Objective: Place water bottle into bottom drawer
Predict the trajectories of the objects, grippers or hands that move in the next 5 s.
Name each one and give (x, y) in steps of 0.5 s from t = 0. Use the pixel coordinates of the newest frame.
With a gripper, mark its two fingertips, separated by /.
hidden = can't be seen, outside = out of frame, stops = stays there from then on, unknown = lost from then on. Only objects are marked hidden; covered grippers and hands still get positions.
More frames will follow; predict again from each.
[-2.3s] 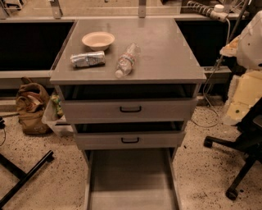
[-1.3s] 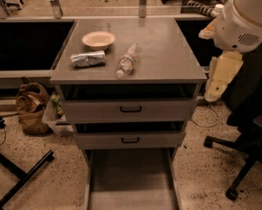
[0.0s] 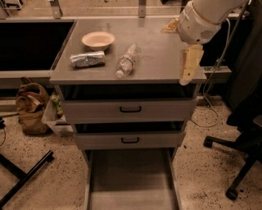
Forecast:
clear plastic water bottle: (128, 60) (128, 60) (128, 60) (128, 60) (128, 60) (128, 60) (128, 60) (127, 59) (126, 59) (129, 56) (138, 47)
white gripper with yellow fingers: (162, 31)/(183, 84) (144, 33)/(169, 79) (126, 35)/(154, 74) (111, 37)/(142, 71) (110, 37)/(140, 70) (110, 38)/(138, 73) (111, 44)/(133, 74) (114, 53)/(128, 69) (115, 56)/(125, 67) (117, 53)/(126, 64) (124, 43)/(132, 55)

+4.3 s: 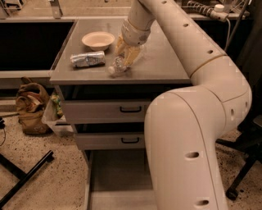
clear plastic water bottle: (126, 59) (135, 50) (145, 33) (136, 37) (130, 55) (125, 79) (121, 103) (118, 131) (111, 156) (105, 160) (107, 160)
white gripper with yellow fingers: (115, 56)/(124, 66) (122, 46)/(130, 58) (131, 28)/(135, 42) (121, 30)/(122, 49) (114, 46)/(113, 66) (109, 69)/(108, 88) (104, 93)/(103, 110) (104, 120)/(101, 139) (97, 147)/(93, 165) (92, 152)/(89, 170) (95, 152)/(92, 168)

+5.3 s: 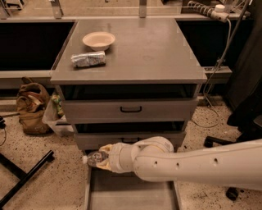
clear plastic water bottle: (111, 159) (112, 160) (111, 166) (111, 166) (114, 169) (114, 171) (115, 174) (116, 176) (116, 177) (117, 178) (117, 179)
white gripper with yellow fingers: (100, 150)/(97, 165) (102, 152)/(98, 165) (102, 158)/(97, 171) (103, 159)/(98, 171) (107, 161)/(102, 173) (108, 164)/(104, 174) (110, 167)/(105, 177) (111, 169)/(106, 178) (112, 171)/(107, 179) (114, 172)/(108, 181) (115, 174)/(108, 182)

